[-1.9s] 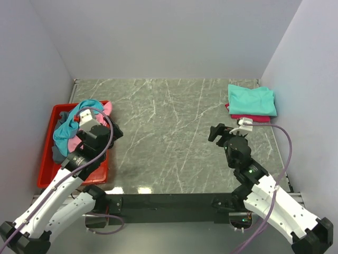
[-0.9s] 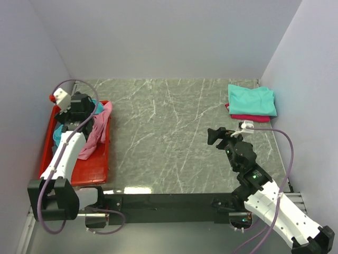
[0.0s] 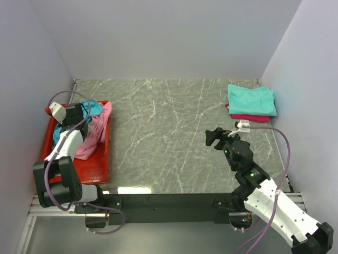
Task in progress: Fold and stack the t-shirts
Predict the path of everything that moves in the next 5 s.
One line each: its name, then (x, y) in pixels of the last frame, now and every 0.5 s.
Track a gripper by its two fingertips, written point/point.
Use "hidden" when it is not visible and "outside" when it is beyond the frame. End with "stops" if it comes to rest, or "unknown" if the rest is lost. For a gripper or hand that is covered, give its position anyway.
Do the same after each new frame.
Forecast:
turquoise blue t-shirt: (74, 123) (78, 118) (105, 86) (118, 92) (136, 89) (170, 101) (172, 130) (169, 131) (168, 131) (170, 131) (181, 132)
pink t-shirt: (91, 133) (91, 133) (98, 129) (101, 135) stops
robot's left gripper: (73, 127)/(74, 125) (74, 112)/(74, 112) (92, 47)/(92, 47) (102, 27)/(102, 27) outside (160, 28)/(165, 28) (147, 120)/(163, 116) (145, 138)/(162, 135) (151, 143)/(167, 141) (164, 142)/(180, 142) (165, 139)/(165, 139)
robot's right gripper: (207, 130)/(222, 132) (206, 131)/(221, 133) (205, 132)/(220, 133) (204, 133)/(219, 134) (204, 133)/(219, 134) (206, 132)/(221, 134) (202, 136)/(215, 137) (181, 134)/(193, 134) (179, 137)/(179, 137) (188, 128)/(188, 128) (202, 127)/(202, 127)

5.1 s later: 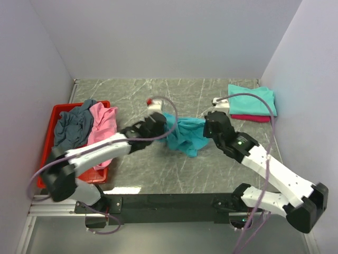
turquoise blue t-shirt: (184, 133) (171, 121) (172, 127) (172, 126) (172, 126) (171, 127) (167, 129) (163, 131) stops
robot's left gripper: (163, 129)/(163, 129) (139, 89)/(145, 88) (139, 127)/(157, 126) (134, 144)/(149, 142) (136, 146)/(148, 145) (142, 146)/(142, 146) (123, 126)/(123, 126) (117, 129)/(117, 129) (113, 128)/(113, 128) stops
robot's right gripper: (206, 124)/(206, 124) (213, 122)/(213, 122) (208, 133)/(208, 133) (207, 137)/(207, 137) (205, 137)/(205, 137) (205, 137)/(205, 137) (192, 146)/(195, 146) (197, 149)/(211, 149) (201, 149)/(215, 152) (209, 140)/(221, 146) (206, 147)/(216, 151)

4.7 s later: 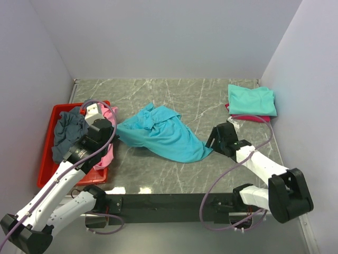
turquoise blue t-shirt: (162, 133) (162, 133) (162, 128) (167, 117) (172, 130) (177, 132) (175, 108) (171, 105) (173, 145) (175, 169) (176, 151)
robot's left gripper: (113, 129)/(113, 129) (113, 129)/(113, 129) (112, 126)/(112, 126) (109, 88)/(109, 88) (90, 80)/(90, 80) (124, 72)/(124, 72) (123, 47)/(123, 47) (101, 74)/(101, 74) (60, 90)/(60, 90) (138, 101)/(138, 101) (141, 109)/(141, 109)
robot's right gripper: (208, 144)/(219, 149) (207, 147)/(215, 150) (214, 140)/(214, 140) (235, 102)/(235, 102) (268, 105)/(268, 105) (249, 92)/(249, 92) (248, 70)/(248, 70) (267, 93)/(267, 93) (300, 109)/(300, 109) (232, 111)/(232, 111) (221, 111)/(221, 111)

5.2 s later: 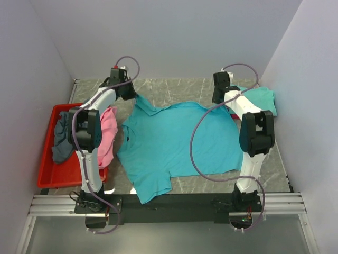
turquoise blue t-shirt: (176, 144) (176, 141) (176, 138) (175, 137) stops
robot's left gripper: (138, 97)/(138, 97) (131, 85)/(140, 76) (149, 111)/(161, 105) (145, 118)/(158, 113) (146, 116)/(161, 113) (134, 162)/(152, 159) (134, 182)/(151, 176) (135, 188)/(149, 182) (139, 187)/(148, 183) (145, 185)/(145, 185) (141, 179)/(141, 179)
robot's right gripper: (219, 102)/(219, 102) (224, 95)/(235, 100) (208, 117)/(220, 120) (196, 131)/(208, 133) (194, 133)/(205, 135) (196, 136)/(207, 137) (196, 137)/(208, 138) (196, 137)/(208, 138) (196, 136)/(208, 138) (197, 136)/(208, 137) (213, 140)/(225, 145)

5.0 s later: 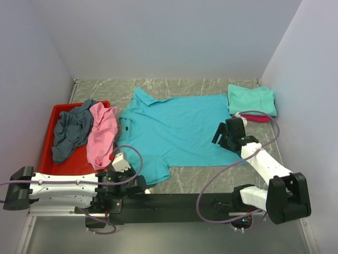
robot's left gripper: (140, 178)/(140, 178) (143, 171)/(143, 171) (146, 172)/(146, 172) (146, 171)/(146, 171) (145, 170)/(145, 170) (145, 170)/(145, 170) (143, 172)/(143, 172) (142, 176)/(142, 176) (142, 180)/(142, 180) (140, 182)/(140, 182) (143, 163)/(143, 163)
robot's right gripper: (214, 140)/(227, 146) (231, 148)/(243, 158) (236, 153)/(245, 164) (238, 161)/(245, 169) (245, 162)/(246, 163) (246, 157)/(246, 157) (241, 149)/(241, 149) (233, 151)/(233, 151) (231, 151)/(231, 151) (233, 153)/(233, 153) (226, 142)/(226, 142)

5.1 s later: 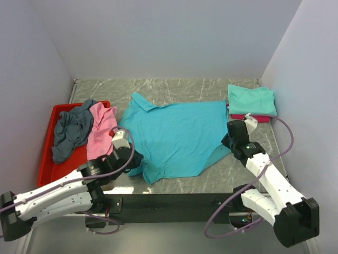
turquoise blue t-shirt: (172, 140) (174, 133) (174, 131) (174, 129) stops
robot's left gripper: (142, 156)/(142, 156) (146, 139)/(146, 139) (151, 126)/(151, 126) (146, 122)/(146, 122) (145, 117)/(145, 117) (138, 117)/(138, 117) (134, 119)/(134, 119) (129, 121)/(129, 121) (126, 123)/(126, 123) (126, 123)/(126, 123) (123, 125)/(139, 120)
robot's right gripper: (227, 139)/(227, 139) (233, 131)/(233, 131) (231, 123)/(231, 123) (231, 118)/(231, 118) (230, 117)/(230, 117) (231, 117)/(231, 117) (231, 117)/(231, 117) (231, 118)/(231, 118) (232, 118)/(232, 118) (232, 118)/(232, 118) (230, 120)/(238, 124)

